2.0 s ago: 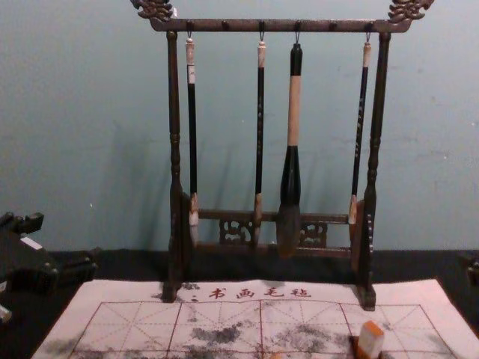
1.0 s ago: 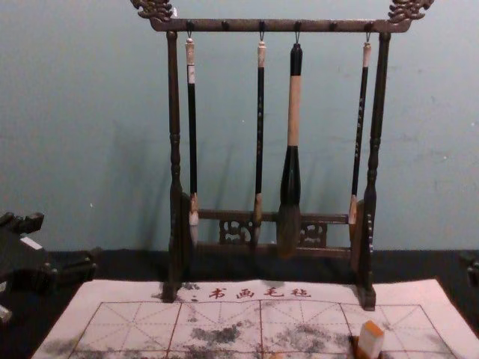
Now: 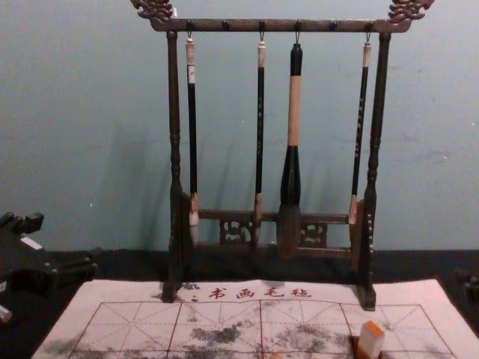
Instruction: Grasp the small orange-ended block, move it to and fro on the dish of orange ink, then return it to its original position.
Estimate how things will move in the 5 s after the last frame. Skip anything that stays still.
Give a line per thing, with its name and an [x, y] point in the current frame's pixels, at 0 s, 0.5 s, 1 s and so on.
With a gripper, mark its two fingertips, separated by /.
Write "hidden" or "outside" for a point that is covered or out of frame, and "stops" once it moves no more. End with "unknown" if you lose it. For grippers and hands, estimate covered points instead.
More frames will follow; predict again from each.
small orange-ended block: [369, 346] [369, 346] [369, 346] [369, 346] [369, 346] [369, 345] [370, 342] [371, 334] [351, 329] [317, 327] [283, 324]
right gripper: [466, 292]/[460, 274] [412, 358]/[461, 323] [353, 358]/[402, 319] [339, 358]/[389, 319] [337, 358]/[388, 318] [343, 352]/[380, 323] [354, 339]/[378, 323] [364, 322]/[385, 311] [347, 314]/[367, 305] [313, 311]/[331, 301] [278, 309]/[296, 298]

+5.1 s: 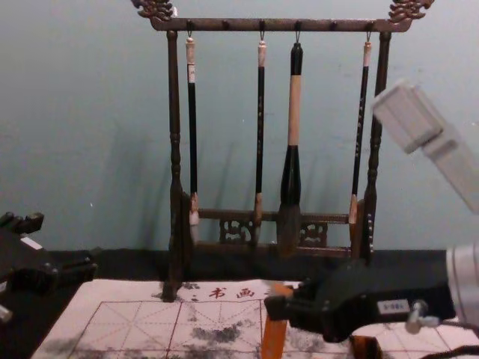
small orange-ended block: [276, 324] [275, 330] [274, 337] [276, 342] [284, 346] [271, 350] [259, 350] [270, 348] [281, 346] [275, 351] [247, 348]
right gripper: [271, 308]/[289, 297] [269, 318]/[287, 307] [268, 328]/[285, 316] [269, 336]/[286, 324] [276, 343]/[294, 330] [261, 352]/[280, 339] [249, 352]/[268, 339] [261, 348]/[280, 335] [273, 345]/[292, 332] [266, 354]/[284, 341] [237, 346]/[257, 334]

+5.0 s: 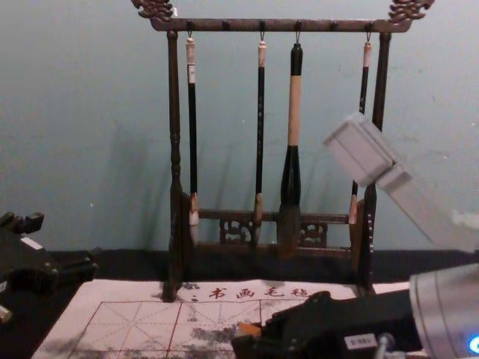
small orange-ended block: [247, 348] [254, 341] [280, 339] [287, 345] [267, 351] [250, 347] [255, 342] [280, 325] [309, 301] [339, 277] [378, 298]
right gripper: [237, 346]/[257, 334] [246, 333]/[264, 321] [272, 330]/[290, 318] [279, 343]/[298, 330] [258, 354]/[276, 341] [241, 346]/[260, 333] [248, 335]/[266, 323] [274, 315]/[292, 303] [305, 288]/[323, 277] [335, 261]/[353, 251] [373, 282]/[391, 270]

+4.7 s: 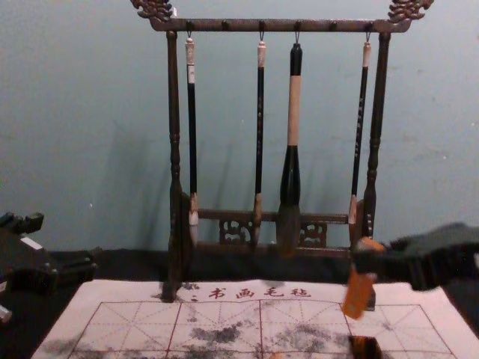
small orange-ended block: [362, 278] [388, 310] [379, 315] [372, 321] [368, 331] [367, 338] [368, 339] stops
right gripper: [358, 262]/[376, 251] [383, 295]/[402, 283] [374, 297]/[393, 287] [367, 303]/[386, 293] [361, 318]/[380, 307] [359, 328]/[378, 317] [354, 332]/[379, 319] [344, 337]/[383, 316] [356, 288]/[407, 261] [395, 254]/[451, 228] [424, 289]/[478, 271]

